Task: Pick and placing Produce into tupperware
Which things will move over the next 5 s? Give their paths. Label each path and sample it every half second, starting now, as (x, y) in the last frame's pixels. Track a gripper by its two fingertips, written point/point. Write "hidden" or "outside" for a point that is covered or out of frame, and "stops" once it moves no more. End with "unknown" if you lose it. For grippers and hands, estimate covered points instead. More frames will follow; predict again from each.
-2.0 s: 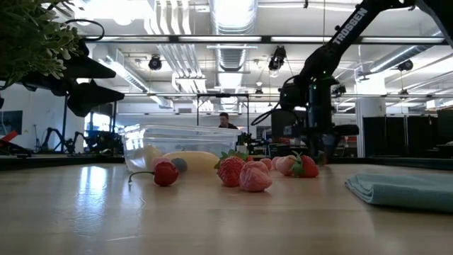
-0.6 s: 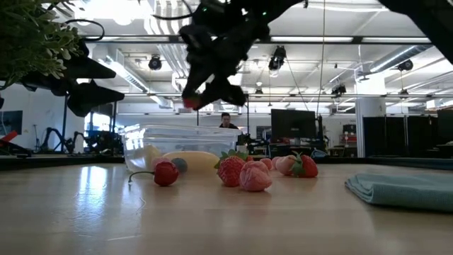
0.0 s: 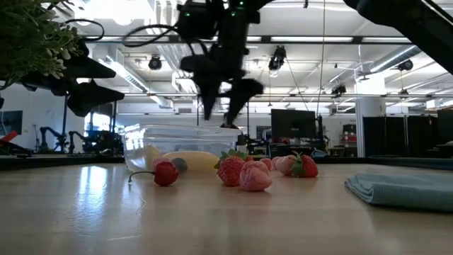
pink strawberry: (266, 164) (266, 164) (266, 164) (266, 164) (266, 164) (265, 157) (245, 122) (194, 115) (202, 149) stops
robot's right gripper: (211, 120)/(232, 123) (270, 136)/(284, 135) (280, 162)/(290, 158) (276, 163)/(285, 162) (277, 167)/(288, 167) (279, 168)/(284, 168) (238, 105)/(244, 109) (184, 110)/(196, 118) (217, 107)/(227, 109) (239, 137)/(239, 137) (234, 135)/(234, 134)

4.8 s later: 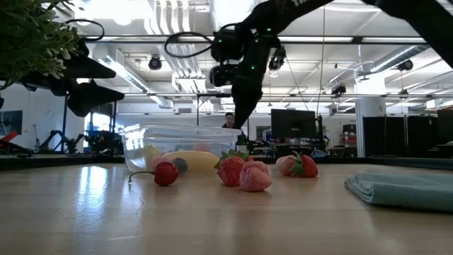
robot's right gripper: (235, 129)/(236, 130) (236, 148)/(236, 148) (233, 161)/(233, 159) (234, 169)/(234, 167) (234, 168)/(234, 167) (230, 159)/(230, 158) (227, 155)/(228, 155) (219, 155)/(221, 153) (219, 149)/(219, 147) (209, 136)/(218, 139) (213, 146)/(219, 149)

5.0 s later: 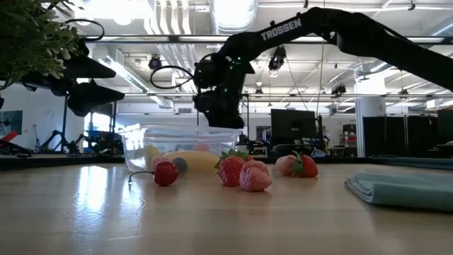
robot's left gripper: (123, 97)/(116, 78) (123, 97)/(116, 78) (123, 97)/(116, 78) (123, 97)/(116, 78) (123, 97)/(116, 78) (123, 97)/(116, 78) (127, 44)/(119, 13) (112, 7)/outside (125, 11)/outside (120, 27)/(121, 10) outside
robot's right gripper: (213, 146)/(219, 149) (222, 153)/(223, 153) (209, 141)/(212, 143) (222, 149)/(217, 151) (221, 142)/(218, 143) (223, 86)/(225, 90) (228, 75)/(232, 83) (221, 70)/(226, 79) (219, 64)/(223, 73) (221, 60)/(226, 69) (223, 62)/(227, 71)

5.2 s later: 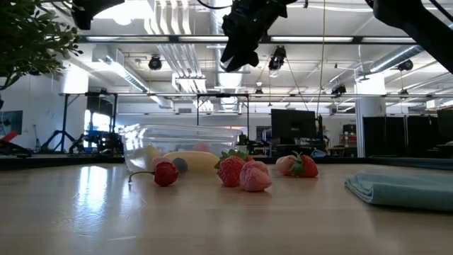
robot's left gripper: (128, 8)/outside (127, 79)/(137, 70) (149, 108)/(154, 101) (139, 126)/(142, 123) (139, 126)/(141, 124) (141, 131)/(143, 128) (142, 132)/(139, 129) (146, 144)/(139, 141) (148, 153)/(139, 152) (150, 160)/(145, 160) (151, 148)/(148, 149)
robot's right gripper: (223, 62)/(227, 71) (229, 67)/(233, 74) (241, 75)/(244, 80) (247, 45)/(244, 57) (266, 20)/(266, 32) (255, 12)/(256, 27) (295, 31)/(297, 48) (317, 37)/(318, 53) (316, 41)/(318, 58) stops

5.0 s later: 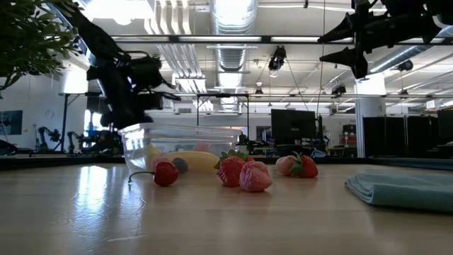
red strawberry: hidden (148, 107) (156, 116) hidden hidden hidden hidden hidden hidden hidden hidden
red cherry: hidden hidden hidden hidden hidden hidden hidden hidden hidden (192, 101) (188, 117)
robot's left gripper: (151, 148)/(148, 149) (157, 104)/(151, 101) (165, 116)/(160, 107) (159, 114)/(156, 111) (168, 136)/(162, 136) (174, 147)/(167, 148) (173, 152)/(166, 153) (171, 161)/(167, 162) (178, 141)/(176, 142) (196, 93)/(195, 92) (194, 116)/(192, 110)

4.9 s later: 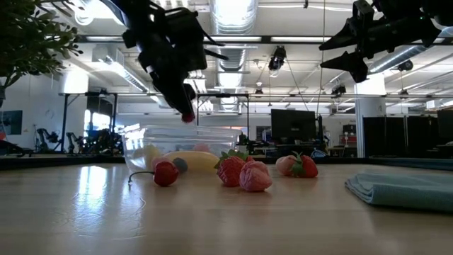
robot's left gripper: (195, 110)/(192, 105) (206, 100)/(207, 97) (221, 108)/(226, 105) (214, 127)/(212, 128) (215, 140)/(214, 140) (214, 152)/(212, 152) (211, 155)/(210, 156) (211, 154)/(210, 155) (207, 148)/(207, 150) (207, 141)/(206, 143) (216, 136)/(219, 137)

